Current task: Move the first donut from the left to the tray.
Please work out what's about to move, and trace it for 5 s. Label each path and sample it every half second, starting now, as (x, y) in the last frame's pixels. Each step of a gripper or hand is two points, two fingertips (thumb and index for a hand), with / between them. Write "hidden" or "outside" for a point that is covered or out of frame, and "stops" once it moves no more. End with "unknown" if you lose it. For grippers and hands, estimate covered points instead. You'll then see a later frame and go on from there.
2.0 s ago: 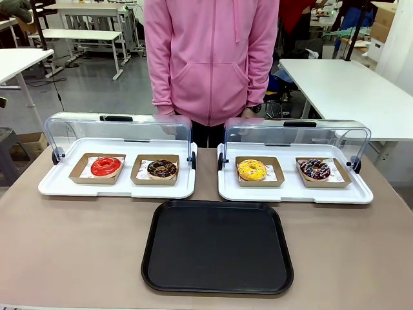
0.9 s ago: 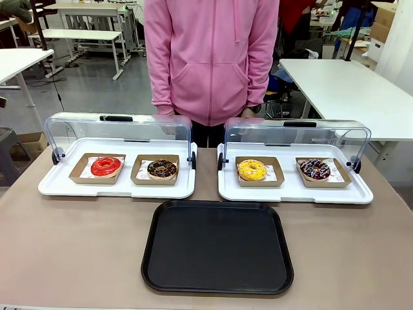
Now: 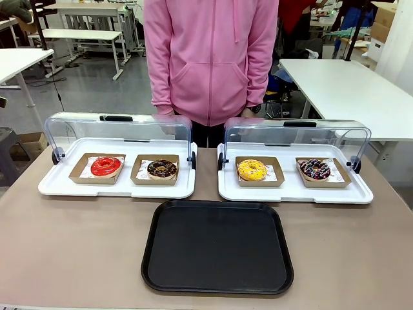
human hand on the left: (176, 128)/(172, 134) (170, 124)/(166, 131) (140, 106)/(137, 117) (84, 98)/(80, 113) (84, 101)/(80, 118) stops
human hand on the right: (239, 128)/(242, 135) (239, 128)/(242, 135) (239, 128)/(243, 136) (237, 128)/(241, 135) (234, 128)/(236, 135) (229, 128)/(231, 135) (231, 130)/(233, 137) (242, 130)/(245, 138) (247, 130)/(249, 137) (244, 129)/(247, 136) (243, 129)/(246, 136)
robot's left gripper: outside/(4, 103) outside/(4, 103) outside/(4, 103) outside/(4, 103) outside/(4, 103) outside/(4, 103) outside/(4, 103) outside/(11, 105) (19, 137)/(37, 118) (51, 168)/(64, 144) (62, 173)/(74, 150)

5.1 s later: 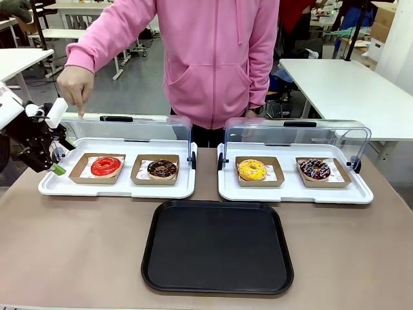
red donut in cardboard box: (99, 169) (99, 169) (99, 169) (99, 169) (99, 169) (101, 168) (100, 166) (100, 160) (101, 153) (104, 144) (129, 157)
human hand on the left: (85, 102)/(81, 118) (85, 101)/(81, 117) (85, 101)/(81, 118) (85, 102)/(81, 118) (85, 102)/(81, 118) (85, 102)/(81, 118) (85, 102)/(81, 118) (116, 110)/(112, 123) (154, 121)/(150, 130) (176, 127)/(172, 134) (177, 127)/(173, 133)
robot's left gripper: (62, 173)/(73, 149) (71, 179)/(82, 157) (74, 184)/(84, 163) (74, 183)/(84, 162) (77, 184)/(84, 168) (78, 182)/(83, 171) (80, 179)/(80, 178) (80, 179)/(80, 179) (80, 177)/(80, 176) (84, 158)/(84, 158) (106, 169)/(106, 169)

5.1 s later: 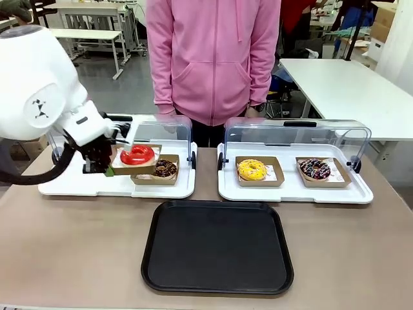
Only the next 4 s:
red donut in cardboard box: (134, 160) (148, 169) (161, 177) (230, 222) (221, 228) (215, 236) (215, 241) stops
robot's left gripper: (112, 174)/(112, 174) (123, 185)/(123, 184) (143, 195)/(143, 195) (206, 243)/(206, 243) (201, 253)/(201, 253) (196, 261)/(196, 260) (194, 272)/(195, 262) (195, 277)/(197, 252) (190, 264)/(192, 225)

